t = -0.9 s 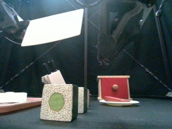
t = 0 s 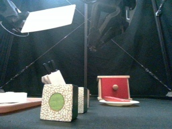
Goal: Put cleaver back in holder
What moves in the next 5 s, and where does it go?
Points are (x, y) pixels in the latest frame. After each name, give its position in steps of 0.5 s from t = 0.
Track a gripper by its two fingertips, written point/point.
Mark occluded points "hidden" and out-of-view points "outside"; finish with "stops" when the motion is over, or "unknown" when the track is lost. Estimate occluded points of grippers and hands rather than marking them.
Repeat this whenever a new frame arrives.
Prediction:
white-bladed cleaver: (44, 19) (47, 22) (48, 30) (40, 39) (37, 49) (38, 54) (38, 59) (38, 60) (37, 61) (37, 63) (38, 64)
left gripper: (26, 15)/(26, 18) (32, 17)/(34, 17) (36, 22)/(38, 21) (31, 29)/(32, 28) (29, 39)/(31, 38) (31, 45)/(33, 44) (33, 50)/(35, 49) (33, 51)/(34, 50) (32, 52)/(34, 51) (31, 53)/(34, 52) (33, 54)/(35, 53)
right gripper: (90, 50)/(94, 51) (83, 51)/(86, 52) (79, 54)/(81, 56) (80, 61)/(82, 62) (80, 64)/(82, 65) (79, 67)/(81, 68) (78, 72)/(80, 73) (75, 75)/(77, 75) (72, 77)/(74, 78) (69, 80)/(71, 81) (67, 81)/(69, 82)

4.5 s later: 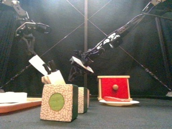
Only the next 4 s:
white-bladed cleaver: (37, 63) (38, 64) (39, 64) (39, 65) (42, 66) (45, 68) (48, 73) (49, 76) (49, 76)
left gripper: (31, 53)/(34, 52) (33, 54)/(35, 53) (34, 55)/(36, 54) (34, 55)/(37, 54) (37, 57)/(39, 56) (41, 59)/(44, 58) (44, 60)/(49, 57) (44, 56)/(50, 52) (41, 49)/(45, 43)
right gripper: (69, 80)/(71, 81) (67, 81)/(69, 82) (65, 83)/(68, 84) (64, 83)/(66, 84) (64, 83)/(66, 84) (64, 83)/(66, 84) (64, 83)/(66, 84) (66, 84)/(68, 84) (71, 81)/(73, 82)

